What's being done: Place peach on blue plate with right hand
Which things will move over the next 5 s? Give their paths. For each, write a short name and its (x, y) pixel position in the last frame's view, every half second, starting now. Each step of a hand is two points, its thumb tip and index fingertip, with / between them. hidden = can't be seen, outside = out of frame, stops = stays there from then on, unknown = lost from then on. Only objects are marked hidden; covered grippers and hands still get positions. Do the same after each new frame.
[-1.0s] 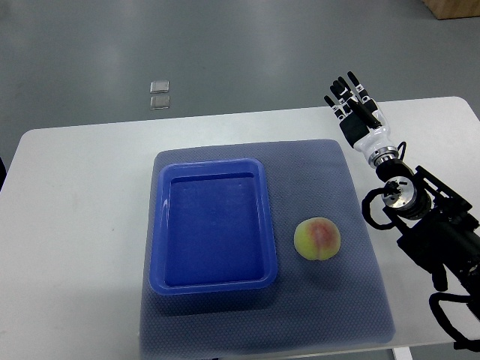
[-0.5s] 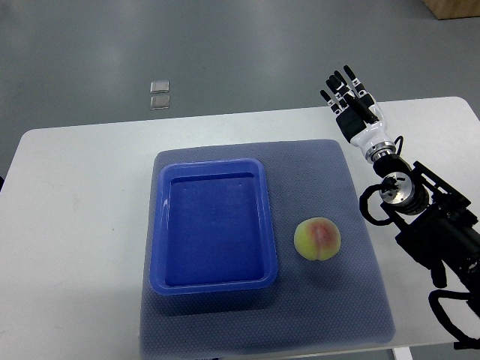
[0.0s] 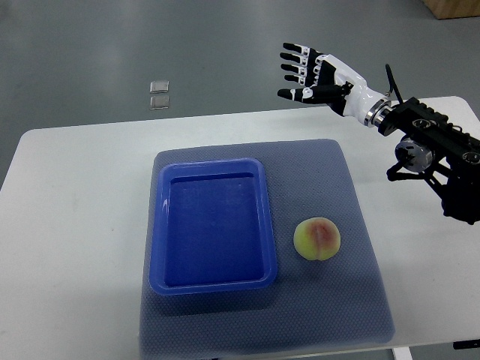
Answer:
yellow-red peach: (317, 238) (317, 238) (317, 238) (317, 238) (317, 238) (317, 238) (316, 243) (349, 139) (318, 122) (214, 175) (211, 201)
right robot hand: (279, 93)/(285, 77) (346, 146)/(306, 115) (371, 186)/(324, 154) (355, 229)/(310, 197) (335, 247)/(294, 211) (332, 259)/(292, 221) (323, 260)/(293, 231) (359, 158)/(321, 128) (327, 142)/(291, 110) (220, 193)/(192, 165) (214, 216)/(186, 186)

